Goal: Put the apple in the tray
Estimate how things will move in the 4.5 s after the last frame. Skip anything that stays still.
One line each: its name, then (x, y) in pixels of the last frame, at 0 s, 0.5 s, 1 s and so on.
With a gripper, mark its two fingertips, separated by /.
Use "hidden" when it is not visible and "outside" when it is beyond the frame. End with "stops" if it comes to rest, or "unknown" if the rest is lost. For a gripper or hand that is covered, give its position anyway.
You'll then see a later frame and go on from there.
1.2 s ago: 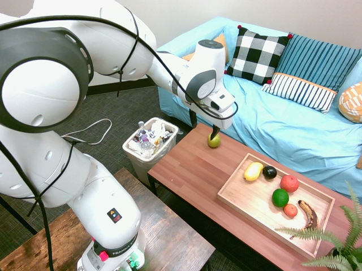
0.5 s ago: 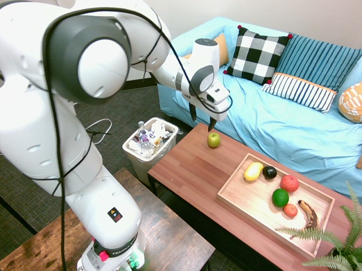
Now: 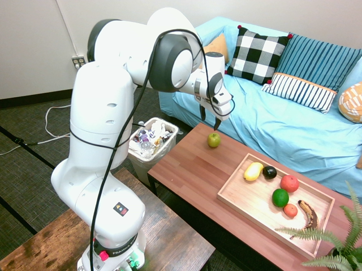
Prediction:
green apple: (214, 140) (214, 140) (214, 140) (214, 140) (215, 140) (222, 139) (238, 156) (248, 183) (248, 193) (248, 193)
gripper: (216, 128)/(206, 119) (222, 129)/(212, 121) (220, 135)/(211, 127) (220, 142)/(211, 134) (220, 145)/(211, 136) (225, 141)/(218, 133) (243, 159)/(236, 149) (252, 190)/(246, 179) (251, 198)/(245, 186) (246, 200)/(239, 186)

